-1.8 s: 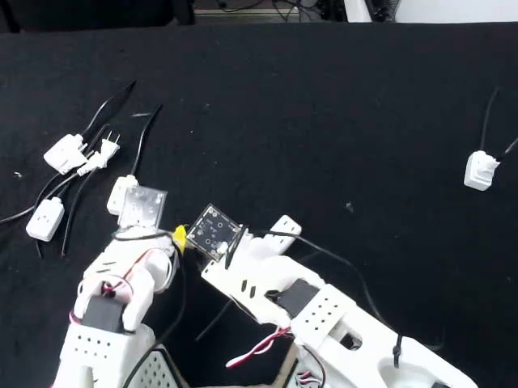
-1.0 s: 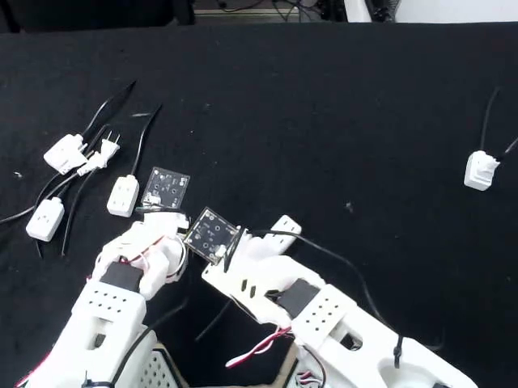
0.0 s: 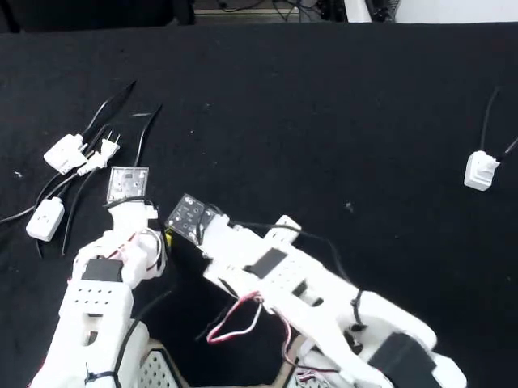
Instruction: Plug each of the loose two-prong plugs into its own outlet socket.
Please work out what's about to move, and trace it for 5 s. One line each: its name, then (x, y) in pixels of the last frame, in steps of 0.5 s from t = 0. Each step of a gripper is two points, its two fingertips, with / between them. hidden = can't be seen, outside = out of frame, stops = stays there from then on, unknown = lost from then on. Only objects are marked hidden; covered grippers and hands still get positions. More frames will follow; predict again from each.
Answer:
left gripper: (169, 240)/(146, 236) (168, 240)/(144, 236) (168, 240)/(142, 236) (168, 240)/(142, 236) (168, 240)/(142, 236) (168, 240)/(142, 236) (168, 240)/(142, 236) (168, 240)/(142, 236) (167, 238)/(142, 234) (166, 227)/(138, 224) (165, 218)/(136, 215)
right gripper: (210, 258)/(219, 247) (214, 253)/(222, 242) (218, 248)/(226, 237) (227, 247)/(235, 235) (232, 247)/(241, 237) (233, 251)/(242, 241) (235, 255)/(244, 245) (233, 260)/(242, 249) (229, 258)/(238, 247) (212, 243)/(221, 232) (190, 241)/(198, 229)

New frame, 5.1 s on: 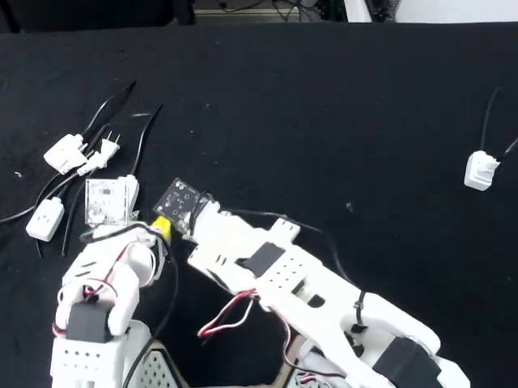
left gripper: (164, 216)/(136, 213) (171, 226)/(145, 216) (168, 224)/(142, 217) (171, 220)/(143, 217) (171, 218)/(143, 217) (167, 211)/(138, 212) (177, 218)/(150, 218) (167, 219)/(138, 219) stops
right gripper: (185, 240)/(193, 229) (175, 235)/(183, 224) (182, 233)/(190, 221) (186, 234)/(194, 223) (186, 236)/(194, 225) (187, 235)/(196, 224) (203, 228)/(212, 217) (261, 202)/(273, 195) (277, 213)/(289, 206) (285, 218)/(298, 212) (289, 221)/(301, 215)

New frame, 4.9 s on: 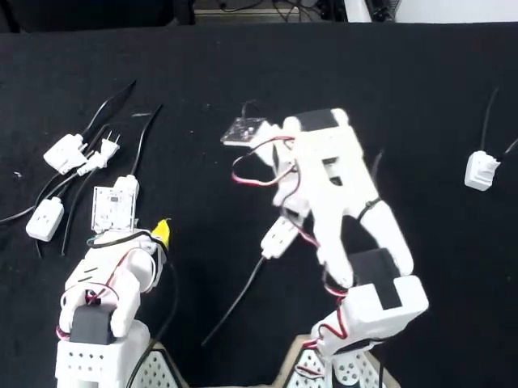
white outlet socket with black cord: (279, 237) (277, 241) (275, 243) (275, 243) (274, 243) (272, 243) (270, 243) (278, 240) (274, 250) (268, 256) (266, 262)
right gripper: (288, 220)/(300, 214) (292, 224)/(304, 218) (290, 223)/(302, 217) (285, 223)/(297, 218) (279, 225)/(291, 219) (274, 228)/(286, 221) (269, 230)/(280, 223) (284, 226)/(296, 219) (274, 237)/(286, 230) (266, 242)/(278, 234) (263, 246)/(274, 239)

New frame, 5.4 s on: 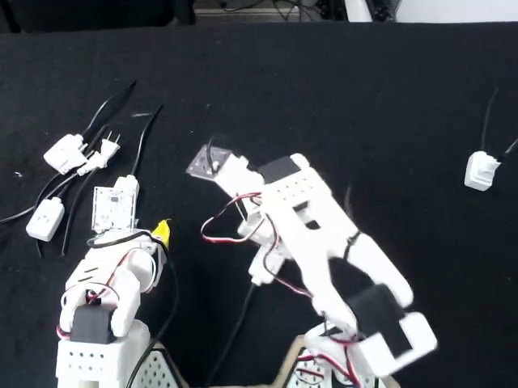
white outlet socket with black cord: (267, 264) (290, 274) (292, 276) (294, 278) (298, 280) (298, 280) (298, 280) (292, 278) (226, 229) (219, 228) (215, 228)
left gripper: (167, 219)/(138, 219) (167, 219)/(138, 219) (166, 219)/(137, 219) (165, 219)/(137, 219) (165, 219)/(137, 219) (165, 219)/(137, 219) (165, 219)/(137, 219) (165, 219)/(137, 219) (138, 215)/(108, 221) (171, 219)/(142, 220) (201, 219)/(174, 216)
right gripper: (261, 243)/(272, 236) (287, 246)/(299, 238) (298, 251)/(309, 243) (309, 257)/(318, 248) (324, 258)/(333, 249) (325, 277)/(330, 266) (325, 297)/(327, 284) (310, 298)/(311, 285) (241, 246)/(247, 234) (303, 217)/(314, 211) (339, 203)/(353, 200)

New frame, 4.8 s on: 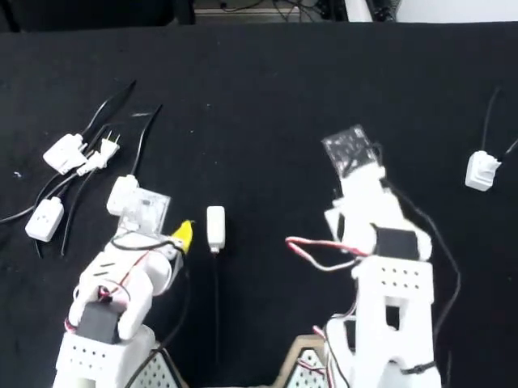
white outlet socket with black cord: (215, 228) (215, 228) (201, 231) (192, 240) (186, 251) (180, 262) (197, 241) (214, 219) (220, 210) stops
left gripper: (190, 221)/(162, 219) (217, 217)/(193, 213) (209, 222)/(187, 220) (204, 232)/(182, 230) (199, 245)/(177, 242) (194, 259)/(172, 253) (201, 254)/(177, 249) (208, 250)/(182, 245) (186, 255)/(161, 250) (159, 252)/(136, 249) (142, 233)/(116, 233)
right gripper: (340, 200)/(354, 197) (338, 208)/(351, 205) (337, 209)/(351, 206) (337, 209)/(350, 207) (337, 209)/(350, 207) (337, 209)/(350, 207) (337, 209)/(350, 207) (337, 209)/(350, 207) (337, 209)/(350, 207) (308, 213)/(321, 208) (229, 228)/(240, 218)

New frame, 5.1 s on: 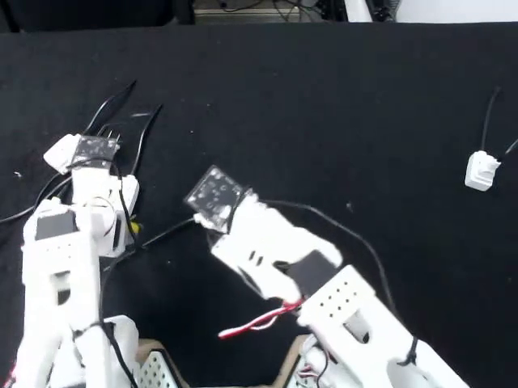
left gripper: (139, 229)/(113, 230) (162, 210)/(134, 209) (166, 221)/(137, 213) (164, 209)/(125, 213) (170, 212)/(134, 217) (176, 217)/(143, 221) (184, 230)/(153, 226) (191, 238)/(162, 230) (181, 233)/(151, 228) (170, 229)/(140, 225) (170, 229)/(140, 225)
right gripper: (211, 231)/(221, 221) (184, 237)/(192, 226) (183, 238)/(191, 226) (181, 238)/(189, 227) (184, 239)/(192, 228) (188, 242)/(196, 230) (194, 249)/(203, 238) (200, 254)/(208, 242) (200, 251)/(208, 240) stops

